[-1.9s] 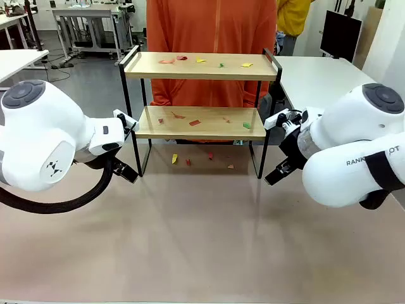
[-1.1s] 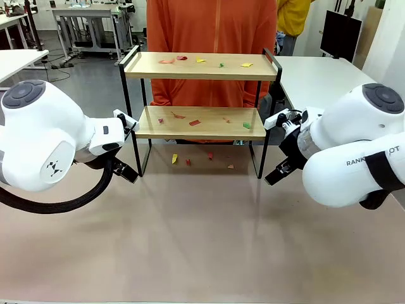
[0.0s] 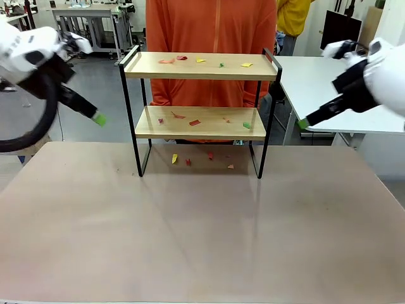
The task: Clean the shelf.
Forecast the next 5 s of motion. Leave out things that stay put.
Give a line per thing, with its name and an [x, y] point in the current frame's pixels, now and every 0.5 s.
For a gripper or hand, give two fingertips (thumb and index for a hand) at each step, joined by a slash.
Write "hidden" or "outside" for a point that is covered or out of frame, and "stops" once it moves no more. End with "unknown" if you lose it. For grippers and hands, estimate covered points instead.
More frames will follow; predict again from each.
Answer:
turquoise microfiber duster: hidden hidden hidden hidden hidden hidden hidden hidden [256, 101] [276, 93] [287, 95]
robot's left gripper: [108, 124]/[91, 114] [85, 129]/[83, 120] [84, 130]/[83, 121] [85, 128]/[84, 120] [90, 119]/[92, 111] [84, 117]/[89, 104] stops
robot's right gripper: [319, 117]/[297, 126] [344, 125]/[334, 137] [345, 128]/[337, 140] [345, 129]/[336, 139] [343, 117]/[341, 129] [336, 115]/[337, 127] [335, 113]/[337, 125] stops

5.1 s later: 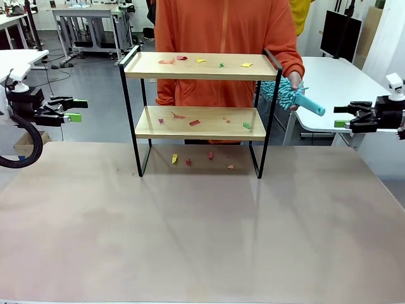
hand on the right: [295, 88]/[293, 110] [297, 92]/[296, 114] [294, 90]/[293, 111] [293, 85]/[292, 108] [292, 85]/[292, 107] [292, 85]/[292, 108] [294, 84]/[293, 106] [293, 84]/[292, 106] [294, 83]/[292, 105] [294, 82]/[293, 104] [298, 80]/[295, 105]
robot's right gripper: [334, 113]/[334, 124] [334, 113]/[334, 124] [340, 105]/[341, 116] [368, 71]/[357, 74] [353, 72]/[334, 73] [358, 73]/[339, 74] [333, 78]/[312, 77] [319, 92]/[294, 93] [319, 102]/[295, 103] [307, 109]/[302, 109] [308, 102]/[306, 102]

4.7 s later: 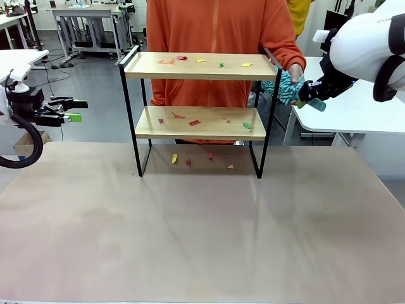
turquoise microfiber duster: [286, 91] [288, 91] [290, 91] [292, 91] [291, 92] [309, 93] [348, 100] [364, 139] [342, 181] [295, 196] [265, 202]
hand on the right: [294, 82]/[293, 104] [301, 79]/[296, 105] [307, 77]/[299, 107] [261, 109]/[264, 120] outside outside outside outside outside outside outside
robot's right gripper: [312, 107]/[299, 108] [311, 100]/[307, 100] [313, 103]/[309, 103] [315, 103]/[311, 103] [315, 103]/[311, 103] [332, 103]/[329, 103] [404, 110]/[401, 111] outside outside [345, 179]/[348, 182] [327, 188]/[330, 190]

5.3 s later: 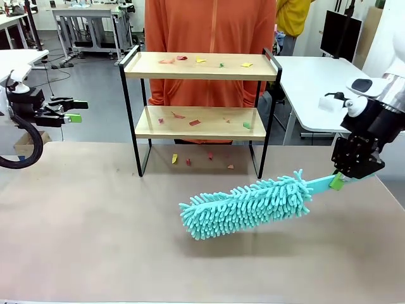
turquoise microfiber duster: [266, 202] [266, 202] [266, 202] [266, 202] [246, 182] [195, 139] [190, 137] [188, 144] [192, 133] [190, 117] [182, 106]
hand on the left: outside [205, 89]/[202, 99] [215, 95]/[208, 109] [214, 96]/[208, 110] [212, 95]/[208, 110] [181, 108]/[177, 115] outside outside outside outside outside
robot's right gripper: [330, 187]/[332, 189] [330, 187]/[332, 189] [330, 187]/[332, 189] [330, 187]/[332, 189] [312, 177]/[314, 179] [248, 147]/[246, 149] [241, 147]/[239, 149] [235, 154]/[232, 156] [238, 148]/[235, 150] [227, 131]/[223, 132] [203, 120]/[198, 121]

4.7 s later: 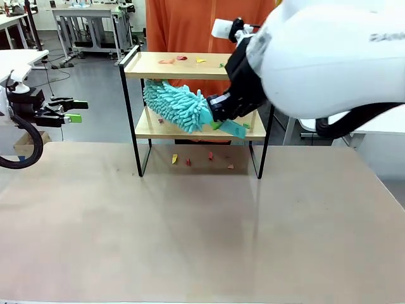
turquoise microfiber duster: [189, 110] [177, 104] [173, 104] [175, 103] [169, 100] [158, 103] [156, 109] [157, 117] [182, 117] [206, 117] [242, 120]
robot's right gripper: [217, 126]/[213, 127] [197, 114]/[193, 114] [194, 115]/[190, 115] [190, 117]/[186, 117] [177, 106]/[173, 106] [160, 113]/[155, 113] [160, 127]/[155, 127] [161, 132]/[156, 132] [172, 132]/[168, 131] [209, 137]/[205, 136] [247, 143]/[243, 142]

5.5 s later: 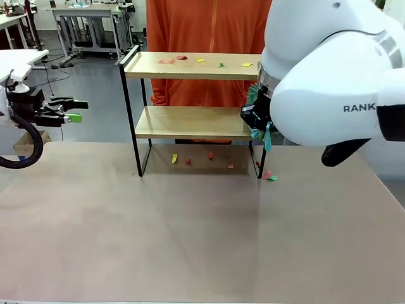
turquoise microfiber duster: [261, 118] [259, 116] [236, 113] [227, 131] [235, 172] [271, 213] [288, 226] stops
hand on the right: outside outside outside outside outside outside outside outside [211, 139]/[216, 146] [210, 152]/[216, 156] [211, 152]/[216, 156]
robot's right gripper: [268, 138]/[263, 137] [265, 137]/[260, 137] [251, 125]/[246, 125] [256, 141]/[251, 141] [287, 177]/[285, 178] [341, 209]/[341, 212] [353, 219]/[353, 222] stops

